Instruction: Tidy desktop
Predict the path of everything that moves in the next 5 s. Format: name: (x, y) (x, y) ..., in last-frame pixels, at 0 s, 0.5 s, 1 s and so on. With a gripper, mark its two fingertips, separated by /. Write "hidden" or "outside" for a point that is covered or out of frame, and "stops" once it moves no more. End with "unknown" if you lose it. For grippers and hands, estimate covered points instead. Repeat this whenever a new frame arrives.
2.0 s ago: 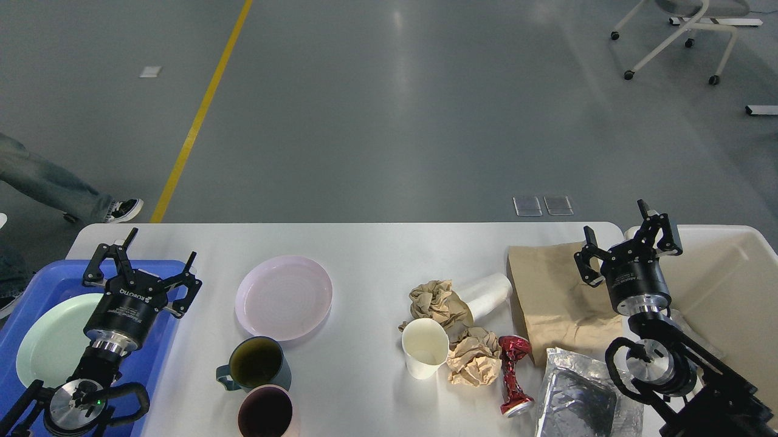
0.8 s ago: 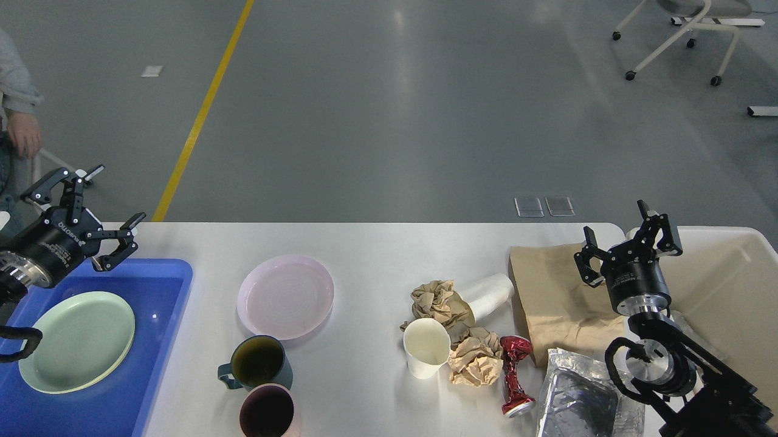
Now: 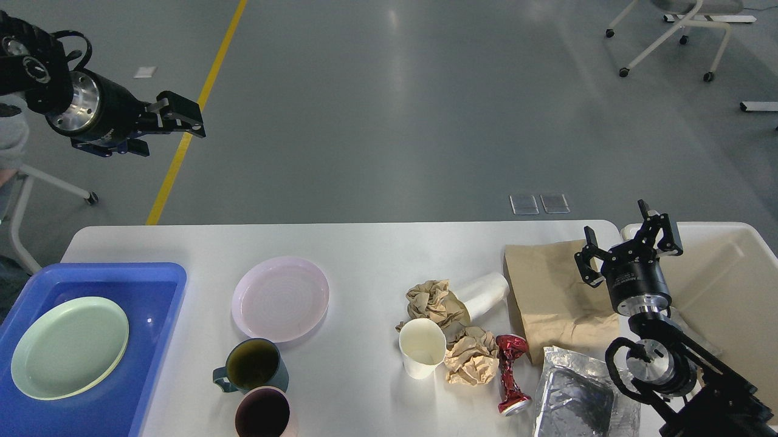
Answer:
teal mug: (257, 365) (257, 365) (257, 365) (257, 365) (257, 365) (257, 365) (257, 365) (257, 365) (260, 364) (258, 361) (247, 344)
robot's left gripper: (204, 130)/(150, 143) (266, 159)/(205, 153) (246, 199)/(170, 206) (258, 239)/(181, 250) (251, 306)/(186, 315) (253, 342)/(199, 365) (263, 360)/(215, 385) (263, 376)/(231, 392) (246, 384)/(242, 386) (239, 380)/(239, 380) (216, 361)/(216, 361)

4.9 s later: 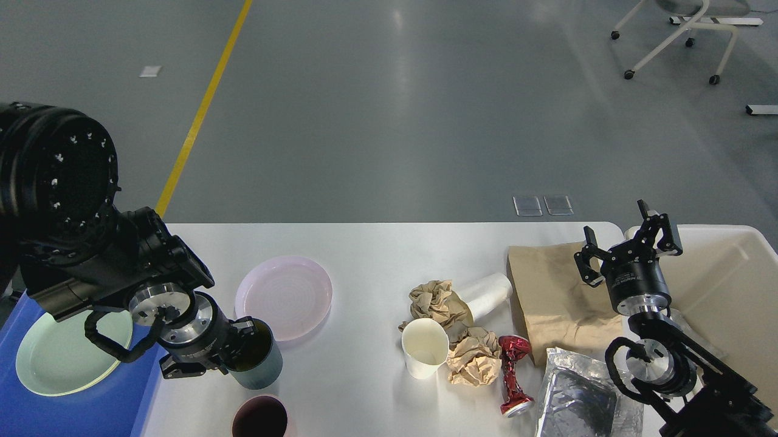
teal mug: (252, 353) (229, 307) (206, 274) (83, 313) (54, 384) (68, 403) (78, 408) stops
robot's left gripper: (221, 363)/(220, 364) (190, 303)/(190, 303) (170, 269)/(170, 269) (44, 302)/(44, 302) (18, 397)/(17, 397) (44, 416)/(43, 416) (60, 423)/(50, 425) (82, 404)/(26, 416) (62, 406)/outside (79, 291)/(5, 305) (146, 229)/(60, 236)

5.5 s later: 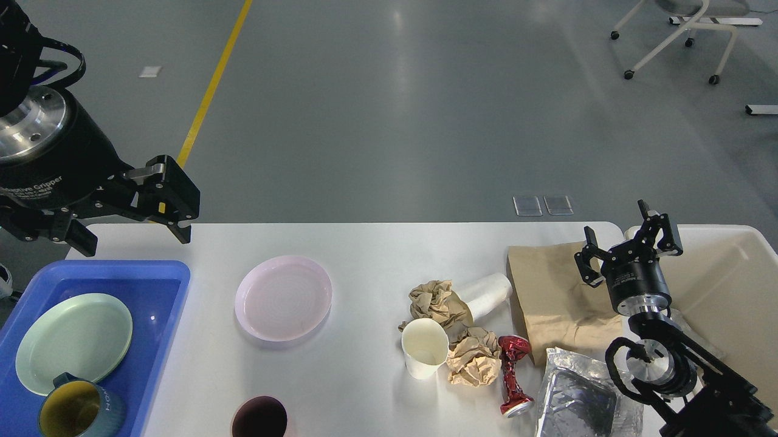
pink mug: (261, 421) (261, 421) (261, 421) (261, 421) (261, 421) (254, 423) (251, 416) (239, 368) (166, 338) (87, 310) (4, 316)
robot's left gripper: (183, 231)/(98, 242) (229, 288)/(154, 292) (262, 384)/(207, 373) (268, 422)/(222, 407) (253, 425)/(232, 418) (228, 424)/(227, 424) (227, 416)/(227, 416) (208, 356)/(208, 356) (183, 305)/(182, 305) (99, 283)/(97, 284) outside

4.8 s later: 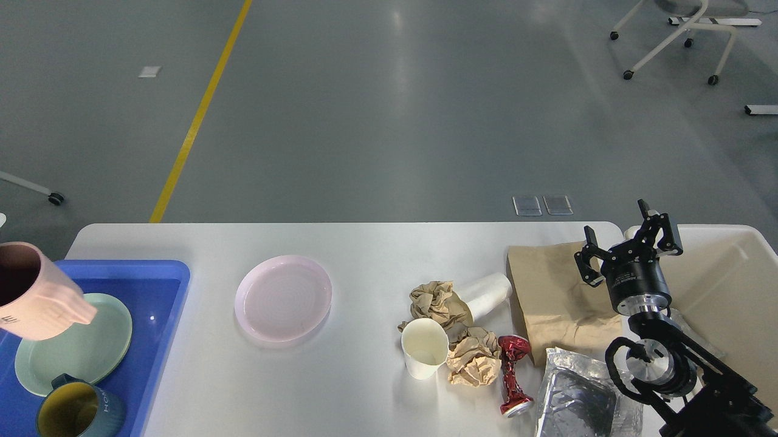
pink mug: (36, 293) (1, 367) (4, 411) (8, 416) stops
robot's left gripper: outside outside outside outside outside outside outside (58, 200)/outside (254, 192)/(178, 198) (255, 216)/(180, 224) (232, 235)/(165, 248)

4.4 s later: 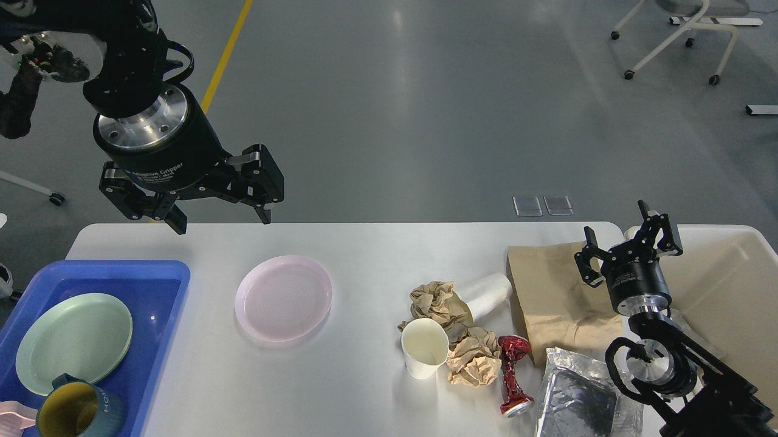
pink plate: (283, 299) (283, 299) (283, 299) (283, 299) (283, 299) (283, 299) (283, 299) (287, 300) (290, 294) (280, 256) (289, 200)
robot's left gripper: (259, 214)/(184, 222) (233, 230)/(164, 242) (247, 276)/(201, 310) (261, 306)/(227, 343) (255, 311)/(228, 344) (258, 327)/(244, 348) (255, 335)/(247, 347) (261, 343)/(261, 343) (258, 338)/(258, 338) (236, 295)/(236, 295) (233, 238)/(233, 238)

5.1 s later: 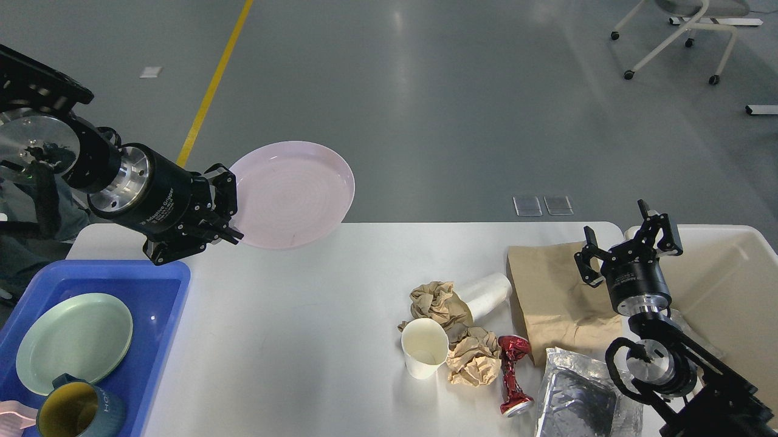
pink plate: (289, 195) (167, 233) (51, 272) (40, 328) (52, 340) (56, 339) (60, 343) (65, 349) stops
robot's left gripper: (227, 237)/(227, 237) (123, 241)/(123, 241) outside outside (1, 389)/(1, 389) (4, 388)/(4, 388) outside (1, 333)/outside outside (66, 85)/(89, 141) (138, 104)/(183, 143)

